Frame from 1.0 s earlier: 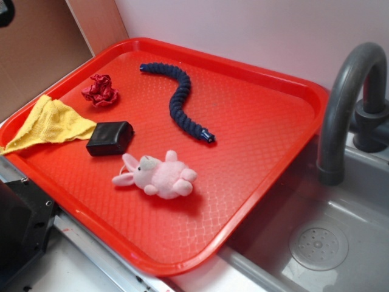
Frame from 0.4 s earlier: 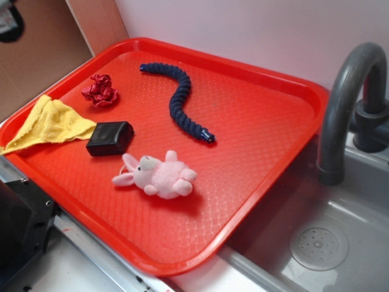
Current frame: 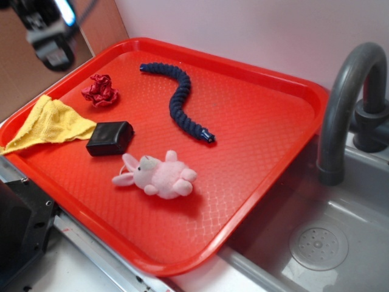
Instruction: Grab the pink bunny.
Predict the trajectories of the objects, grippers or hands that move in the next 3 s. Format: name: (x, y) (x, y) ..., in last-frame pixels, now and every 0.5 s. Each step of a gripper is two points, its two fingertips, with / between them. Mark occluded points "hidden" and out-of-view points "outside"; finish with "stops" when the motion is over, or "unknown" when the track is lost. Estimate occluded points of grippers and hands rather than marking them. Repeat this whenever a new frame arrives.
pink plush bunny: (160, 176) (160, 176) (160, 176) (161, 176) (162, 178) (131, 115) (53, 32)
robot's right gripper: (81, 35)/(77, 71) (124, 79)/(110, 120) (156, 127)/(138, 169) (169, 159)/(151, 199) (168, 168)/(155, 197) (126, 106)/(122, 132) (49, 23)/(63, 33)

